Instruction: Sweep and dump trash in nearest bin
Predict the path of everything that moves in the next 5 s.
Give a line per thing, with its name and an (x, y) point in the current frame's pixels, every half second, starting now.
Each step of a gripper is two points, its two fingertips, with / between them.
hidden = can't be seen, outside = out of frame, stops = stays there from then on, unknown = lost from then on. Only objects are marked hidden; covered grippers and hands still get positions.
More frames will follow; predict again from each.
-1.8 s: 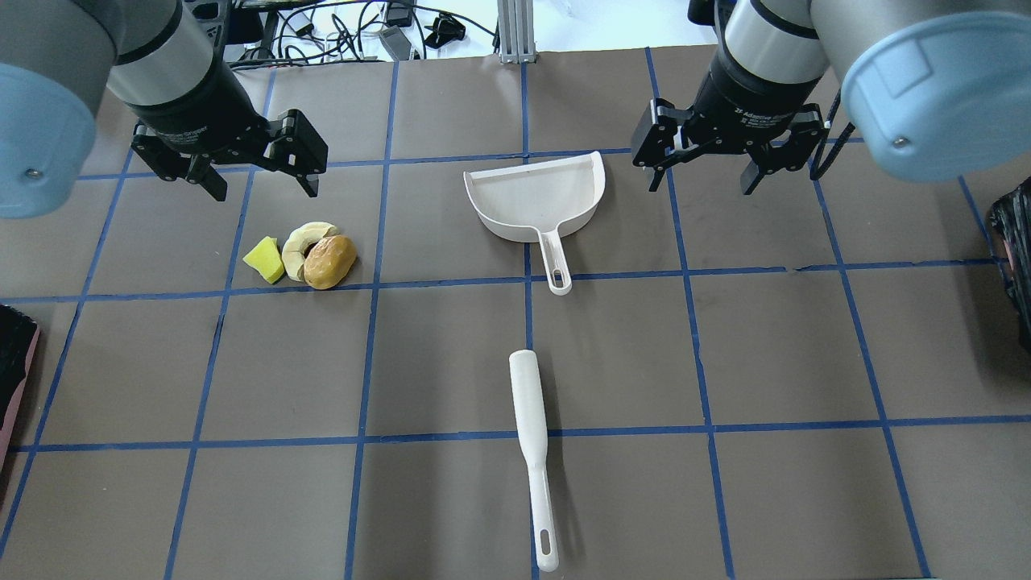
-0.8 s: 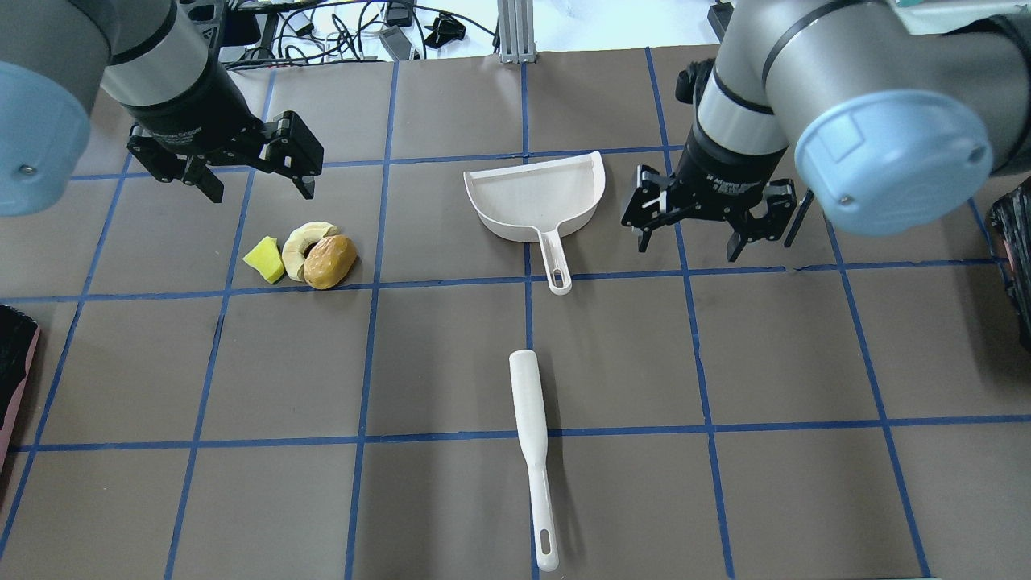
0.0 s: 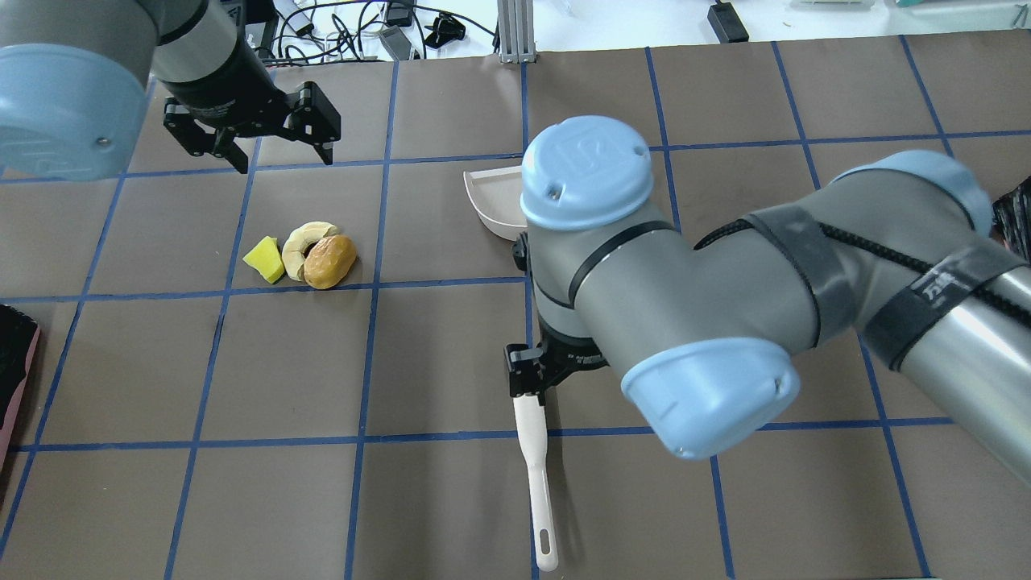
white dustpan: (538, 206) (538, 206) (538, 206) (538, 206) (538, 206) (538, 206) (538, 208) (554, 205) (556, 172) (451, 106) (336, 77)
white hand brush: (532, 451) (532, 451) (532, 451) (532, 451) (532, 451) (532, 451) (532, 451) (527, 453) (521, 454) (518, 443) (519, 421)
robot's left gripper: (279, 163)/(355, 152) (408, 170)/(480, 159) (493, 209)/(559, 198) (519, 227)/(579, 219) (524, 256)/(583, 252) (532, 268)/(583, 264) (537, 275)/(577, 272) (549, 280)/(571, 279) (542, 251)/(565, 250) (426, 164)/(448, 166) (229, 142)/(249, 149)
robot's right gripper: (533, 425)/(610, 405) (523, 513)/(593, 490) (518, 538)/(586, 513) (496, 542)/(563, 516) (501, 542)/(569, 519) (504, 542)/(572, 523) (509, 540)/(571, 523) (528, 537)/(552, 531) (529, 534)/(550, 529) (531, 526)/(551, 521) (530, 494)/(551, 489)

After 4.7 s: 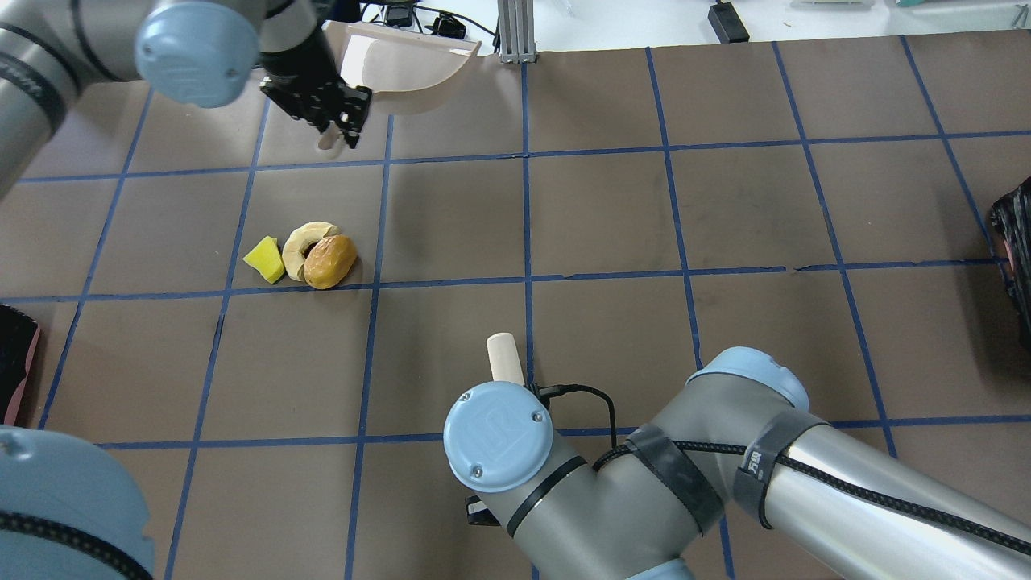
white dustpan: (398, 74) (279, 95) (161, 188) (154, 241) (160, 265) (167, 267) (169, 266) stops
white hand brush: (517, 437) (520, 412) hidden (424, 287) (390, 288) (362, 293) (352, 300) (345, 297) (315, 294) (268, 294) (239, 293)
yellow sponge piece: (264, 259) (264, 259) (264, 259) (264, 259) (264, 259) hidden hidden hidden hidden hidden (174, 264)
pale curved croissant: (306, 248) (306, 248) (306, 248) (306, 248) (306, 248) hidden hidden hidden hidden hidden (238, 226)
robot's left gripper: (333, 143)/(355, 147) (149, 157)/(167, 166) (27, 225)/(32, 241) (20, 251)/(15, 270) (45, 259)/(38, 277) (58, 260)/(52, 278) (64, 257)/(58, 275) (67, 257)/(61, 275) stops
robot's right gripper: (527, 515)/(547, 510) (539, 466)/(560, 463) (532, 419)/(554, 416) (468, 372)/(489, 372) (367, 362)/(385, 364) (309, 354)/(326, 357) (309, 357)/(323, 364) (289, 345)/(302, 354) (275, 349)/(289, 357) (254, 363)/(272, 368) (244, 372)/(264, 368)

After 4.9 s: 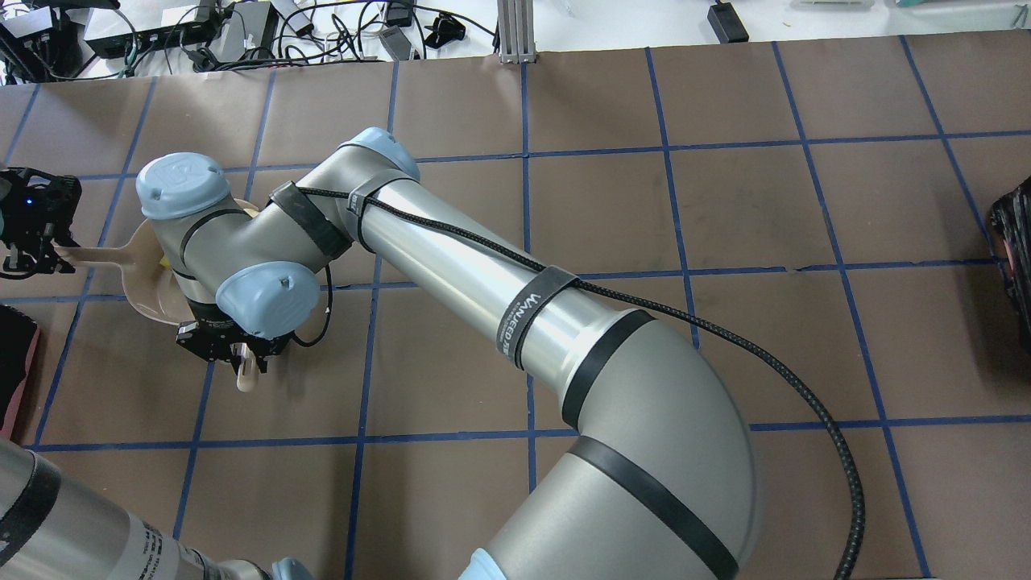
white dustpan: (177, 264) (177, 264) (177, 264) (179, 253) (178, 242) (132, 227) (34, 222) (0, 245) hidden hidden hidden
white hand brush: (240, 293) (235, 292) (236, 285) (259, 279) (281, 274) (298, 275) (356, 289) (460, 328) (520, 362) (530, 376) (530, 382)
yellow sponge piece: (179, 263) (161, 267) (163, 267) (164, 259) (164, 250) (119, 239) (32, 230) hidden hidden hidden hidden
pale curved croissant: (238, 226) hidden hidden hidden (233, 198) (187, 181) (77, 168) (0, 193) hidden hidden hidden
golden brown bread roll: hidden (176, 295) (179, 293) (179, 284) (177, 275) (135, 264) (52, 253) hidden hidden hidden hidden
robot's left gripper: (73, 257)/(67, 275) (73, 257)/(66, 275) (74, 258)/(67, 275) (74, 256)/(67, 273) (76, 250)/(72, 269) (35, 250)/(32, 269) outside outside outside outside outside
robot's right gripper: (244, 369)/(264, 368) (261, 370)/(279, 360) (254, 363)/(275, 357) (252, 354)/(272, 355) (246, 339)/(264, 344) (255, 338)/(273, 342) (321, 357)/(339, 360) (454, 402)/(474, 404) (517, 438)/(537, 438) (527, 454)/(547, 453) (528, 460)/(548, 459)

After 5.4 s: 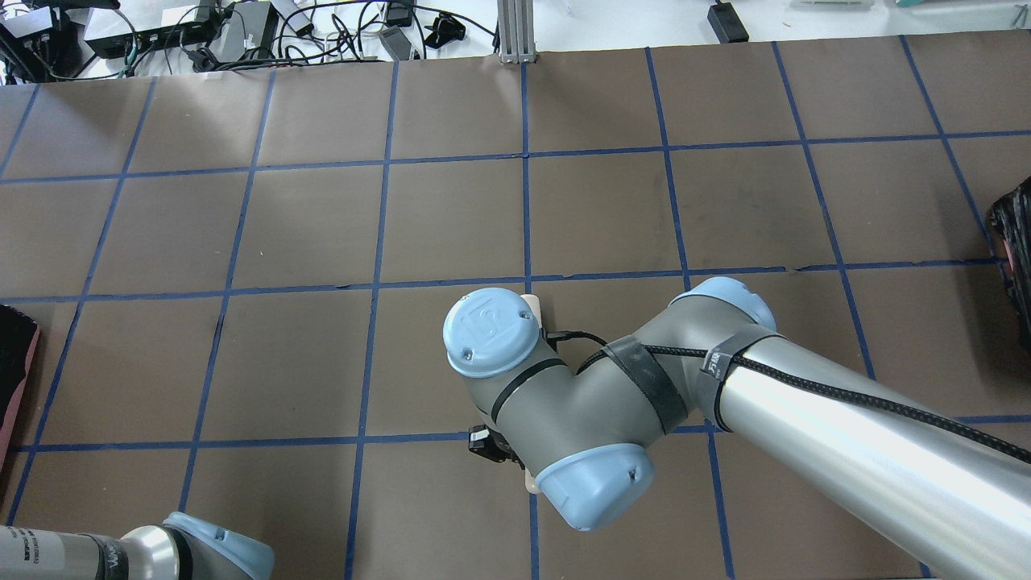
white dustpan: hidden hidden hidden hidden hidden hidden hidden hidden hidden (83, 136) (183, 100)
robot's left gripper: outside outside outside outside outside outside outside outside outside outside (94, 148)/(113, 162)
robot's right gripper: (527, 463)/(547, 462) (526, 462)/(546, 461) (525, 462)/(545, 461) (525, 462)/(545, 461) (523, 463)/(548, 461) (507, 462)/(561, 458) (503, 458)/(560, 454) (501, 447)/(559, 443) (469, 356)/(544, 349) (466, 263)/(551, 255) (595, 201)/(678, 192)

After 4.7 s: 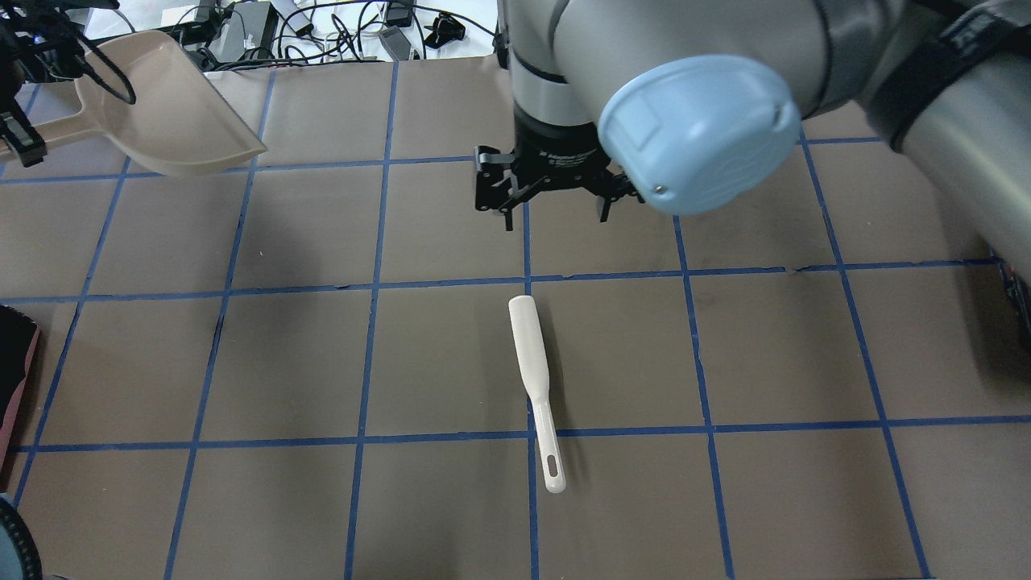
white dustpan: (155, 110) (208, 92) (365, 144) (453, 169) (499, 181) (515, 191) (531, 200) (538, 205) (538, 209) stops
robot's left gripper: (12, 145)/(28, 164) (174, 159)/(196, 170) (319, 214)/(342, 218) (408, 238)/(432, 241) (461, 239)/(483, 241) (494, 250)/(516, 251) (508, 263)/(530, 265) (519, 268)/(541, 269) (522, 275)/(544, 275) (512, 272)/(561, 271) (463, 227)/(528, 223)
robot's right gripper: (514, 223)/(599, 216) (652, 219)/(733, 208) (682, 221)/(767, 210) (701, 202)/(789, 192) (697, 203)/(784, 194) stops

